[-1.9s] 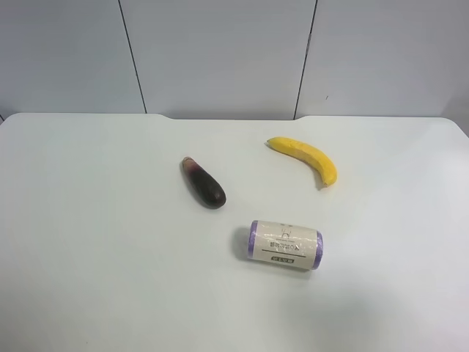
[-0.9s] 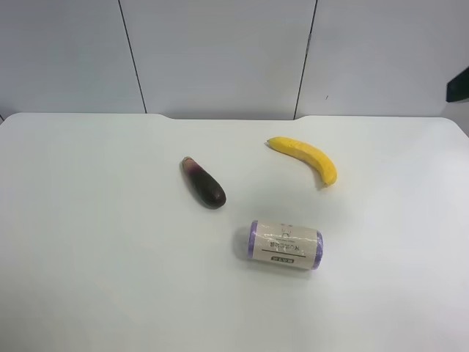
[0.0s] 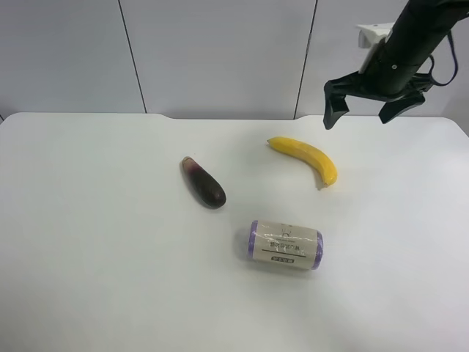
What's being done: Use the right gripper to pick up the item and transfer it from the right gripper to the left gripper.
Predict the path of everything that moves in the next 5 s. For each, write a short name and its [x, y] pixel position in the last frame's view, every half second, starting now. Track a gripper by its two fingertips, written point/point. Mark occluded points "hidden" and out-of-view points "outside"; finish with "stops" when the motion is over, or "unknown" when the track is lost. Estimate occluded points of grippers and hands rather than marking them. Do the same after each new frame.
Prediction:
yellow banana: [307, 155] [307, 155] [307, 155] [307, 155] [307, 148] [307, 130] [296, 117] [226, 129] [166, 154] [158, 159] [157, 161]
right gripper: [328, 129]/[383, 123] [313, 152]/[364, 146] [304, 170]/[349, 164] [308, 176]/[342, 171] [316, 170]/[340, 165] [321, 153]/[344, 148] [316, 141]/[337, 135] [259, 153]/[276, 143] [213, 175]/[228, 162] [207, 180]/[223, 166] [207, 182]/[222, 167]

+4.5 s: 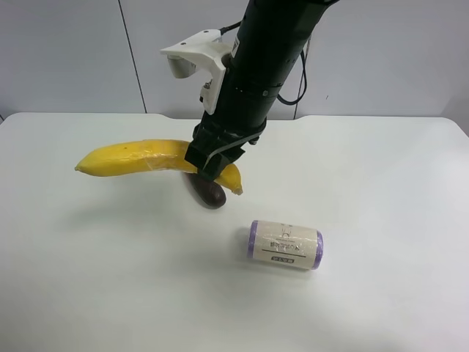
left gripper: outside outside [62, 199]/[26, 126] [105, 202]/[75, 129] [145, 203]/[122, 133] [137, 178]/[122, 147] stops
right gripper: [207, 180]/[223, 166] [206, 182]/[222, 168] [206, 183]/[221, 169] [205, 184]/[220, 169] [204, 184]/[219, 169] [203, 185]/[219, 169] [205, 200]/[236, 163] [276, 236]/[305, 181] [347, 273]/[374, 198] [415, 308]/[441, 216] [429, 321]/[457, 229]

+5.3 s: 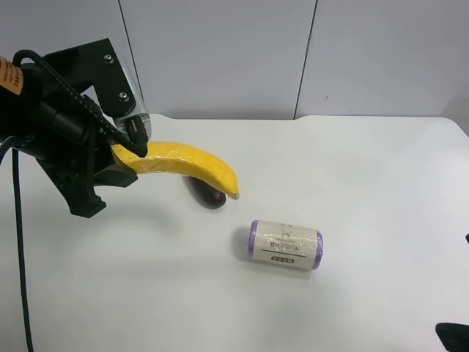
yellow banana: [155, 161] [157, 156] [158, 156] [130, 139] [110, 154] [102, 167] [103, 178] stops
left gripper: [138, 178]/[122, 147] [140, 174]/[124, 142] [140, 175]/[123, 144] [113, 164]/[98, 145] [98, 179]/[79, 169] [99, 188]/[67, 186] [110, 193]/[59, 198] [89, 189]/[27, 192] [4, 200]/[0, 205] outside outside

